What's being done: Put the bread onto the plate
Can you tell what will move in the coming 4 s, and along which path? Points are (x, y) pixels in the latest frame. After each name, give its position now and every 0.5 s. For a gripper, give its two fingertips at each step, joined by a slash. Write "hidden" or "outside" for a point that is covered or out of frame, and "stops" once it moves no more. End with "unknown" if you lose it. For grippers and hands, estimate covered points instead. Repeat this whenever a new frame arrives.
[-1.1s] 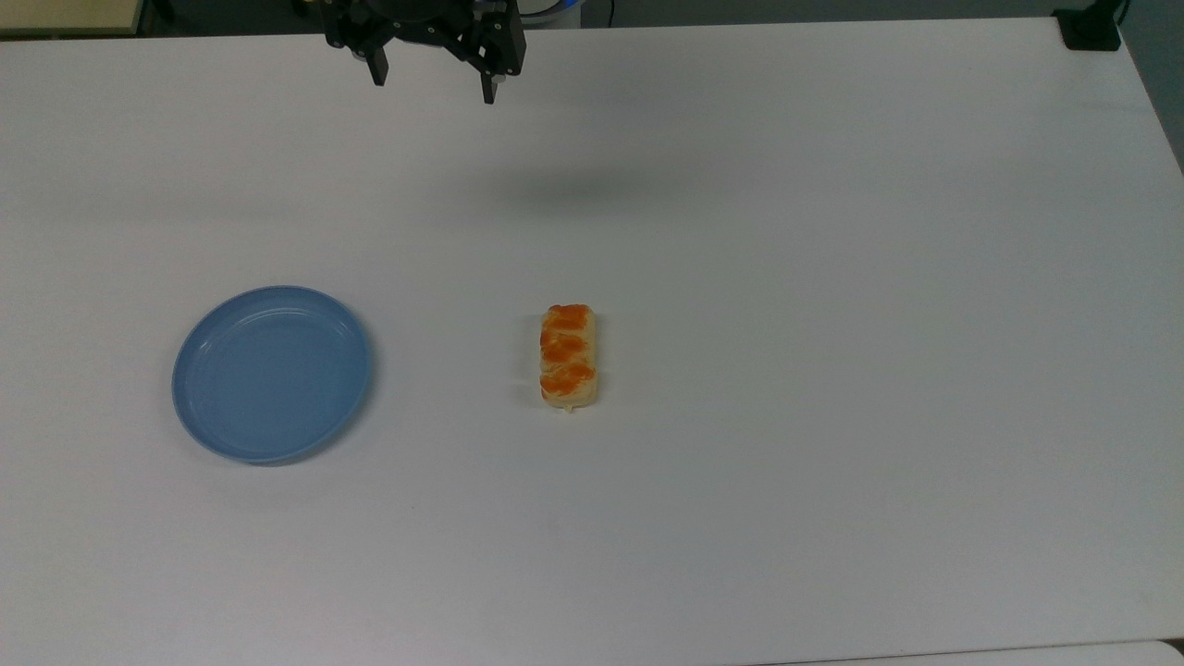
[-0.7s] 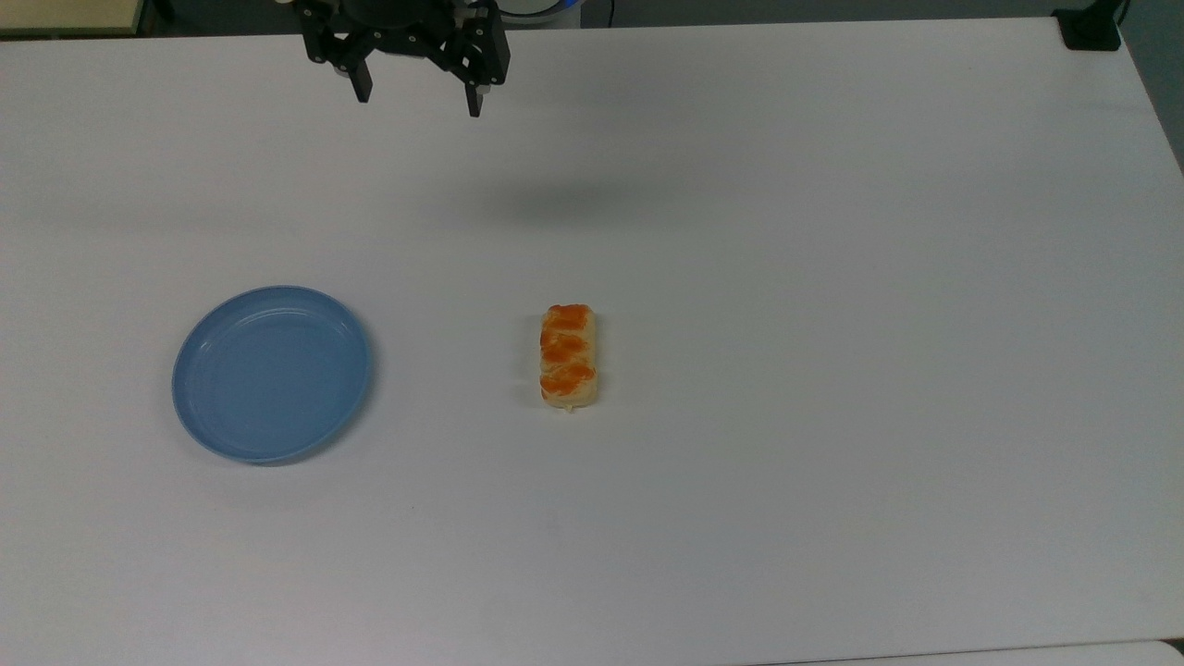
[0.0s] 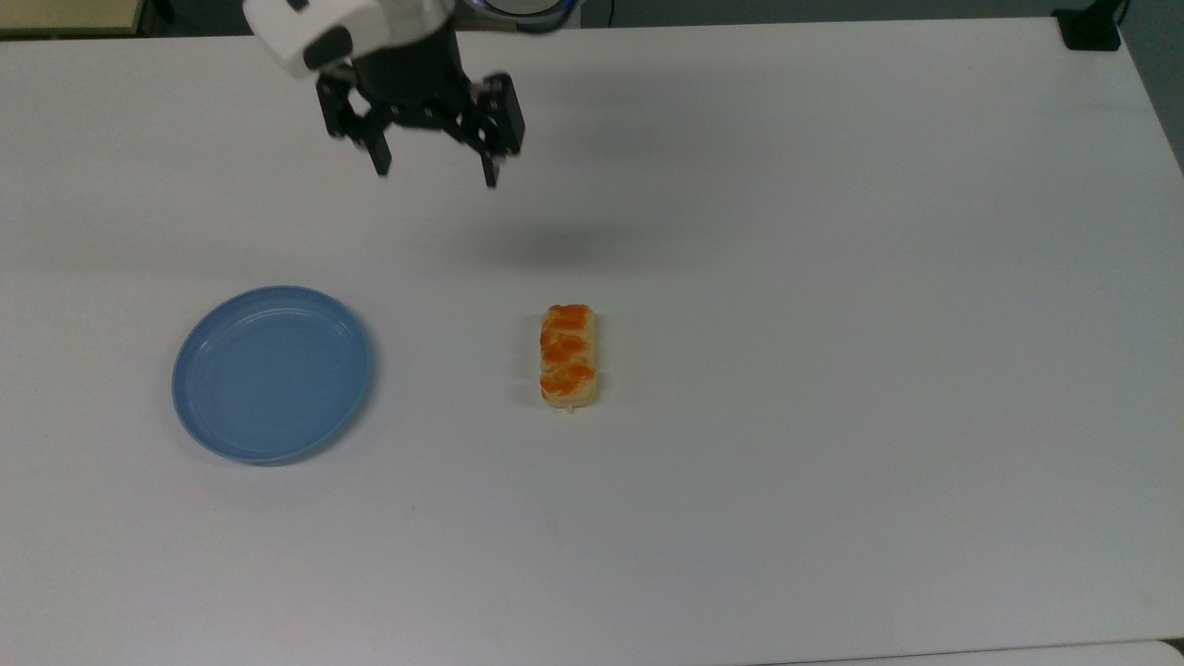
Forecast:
golden bread loaf: (568, 357) (568, 357) (568, 357) (569, 360) (488, 328) (378, 323) (290, 359) (271, 373) (272, 374)
gripper: (387, 166)/(486, 177) (494, 307)/(585, 310) (543, 343)/(627, 341) (552, 358)/(600, 358) (515, 337)/(555, 336) (248, 300)/(292, 302) (242, 358)/(286, 361) (202, 339)/(295, 352) (242, 86)/(345, 103)

